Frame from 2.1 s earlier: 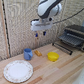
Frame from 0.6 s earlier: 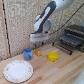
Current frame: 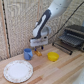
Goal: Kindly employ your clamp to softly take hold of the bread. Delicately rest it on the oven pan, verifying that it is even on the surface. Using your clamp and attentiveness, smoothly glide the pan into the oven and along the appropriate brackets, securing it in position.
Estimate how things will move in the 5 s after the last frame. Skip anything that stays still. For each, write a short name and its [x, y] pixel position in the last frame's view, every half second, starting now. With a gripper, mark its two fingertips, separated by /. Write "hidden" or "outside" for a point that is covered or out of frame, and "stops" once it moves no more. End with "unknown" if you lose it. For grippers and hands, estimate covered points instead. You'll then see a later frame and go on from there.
small golden bread loaf: [38, 53] [38, 53] [38, 53] [38, 52] [38, 48] [38, 41] [40, 36] [45, 33] [52, 30] [59, 30] [66, 31]
gripper: [43, 49]/[36, 50] [42, 52]/[36, 53] [42, 53]/[36, 54] [40, 53]/[36, 54] [40, 48]/[36, 48] [41, 41]/[36, 41] [43, 36]/[38, 35] [48, 33]/[44, 32] [55, 31]/[51, 30] [63, 30]/[59, 29] [70, 31]/[66, 30]

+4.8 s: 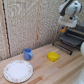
small golden bread loaf: [64, 30] [69, 32] [70, 33] [70, 35] [70, 37] [70, 38] [70, 39] stops
gripper: [67, 31]/[64, 30] [73, 32]/[69, 31] [74, 34]/[70, 33] [74, 36]/[70, 35] [75, 37]/[69, 35] [74, 28]/[68, 27] [76, 21]/[69, 20] [78, 20]/[71, 20] [78, 20]/[70, 22] [77, 19]/[69, 22] [74, 19]/[66, 22]

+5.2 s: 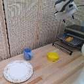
gripper: [73, 18]/[66, 22] [72, 18]/[65, 23] [71, 19]/[65, 24] [70, 20]/[65, 26] [64, 25]/[60, 31] [60, 31]/[57, 36] [59, 35]/[56, 40] [63, 36]/[60, 41] [66, 37]/[62, 43] [66, 40]/[64, 44] [66, 41]/[65, 43]

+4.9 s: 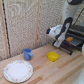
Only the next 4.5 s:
small golden bread loaf: [70, 39] [70, 38] [70, 37] [71, 38] [73, 38] [73, 37] [74, 37] [74, 37] stops
gray ridged oven pan: [71, 40] [71, 39] [72, 38] [73, 39] [75, 39] [75, 38] [76, 38] [76, 38] stops
gripper: [66, 41]/[65, 43] [66, 40]/[65, 41] [67, 38]/[66, 39] [68, 39]/[67, 40] [70, 39]/[68, 41] [70, 39]/[69, 40] [71, 38]/[70, 39] [71, 38]/[70, 39] [72, 38]/[70, 39] [73, 34]/[69, 38]

